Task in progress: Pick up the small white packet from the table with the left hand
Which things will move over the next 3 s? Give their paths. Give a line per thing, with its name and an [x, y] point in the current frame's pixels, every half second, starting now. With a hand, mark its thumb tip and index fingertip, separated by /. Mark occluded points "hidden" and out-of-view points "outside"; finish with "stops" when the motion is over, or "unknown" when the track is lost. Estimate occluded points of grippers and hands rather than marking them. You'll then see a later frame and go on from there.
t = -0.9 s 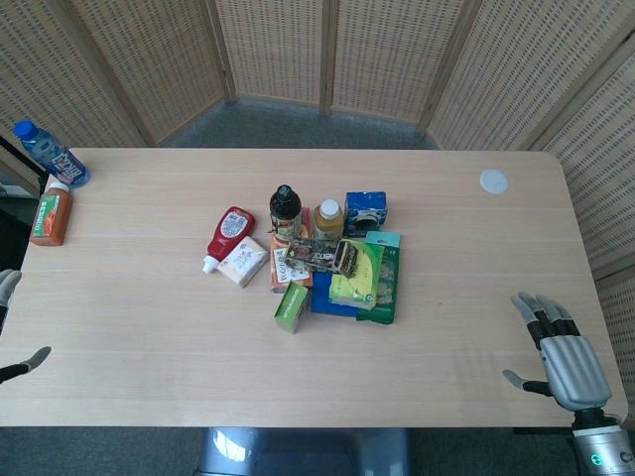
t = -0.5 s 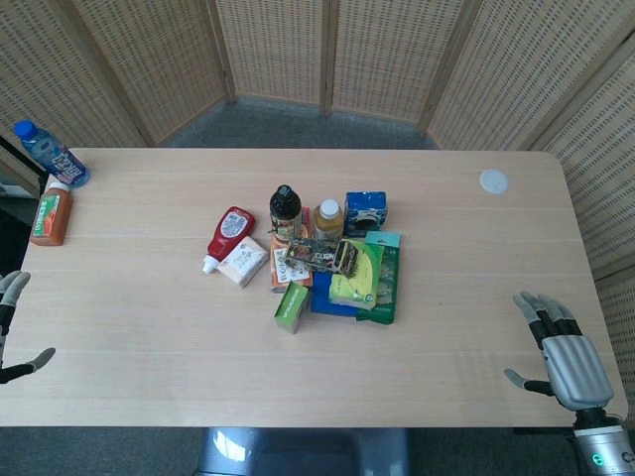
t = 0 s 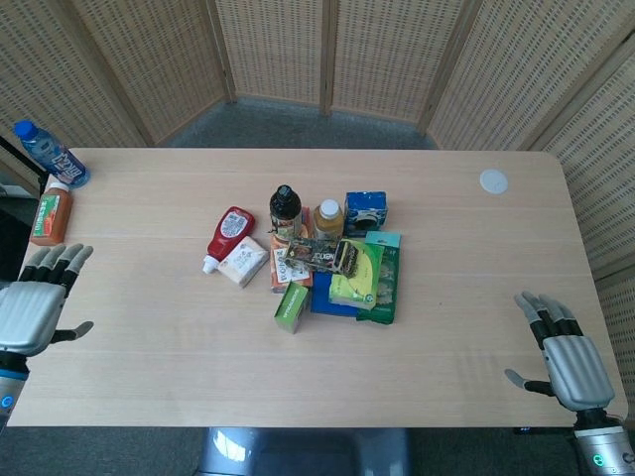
left robot hand: [92, 323]/[91, 248] [169, 299]/[200, 238] [203, 286]/[231, 237] [233, 281]/[255, 241] [236, 281]/[257, 245] [234, 281]/[256, 248] [236, 276]/[261, 238]
right robot hand: [506, 371]/[516, 297] [506, 372]/[516, 297] [507, 371]/[518, 295] [509, 369]/[521, 293] [511, 367]/[523, 292] [517, 360]/[536, 284] [527, 353]/[555, 279]

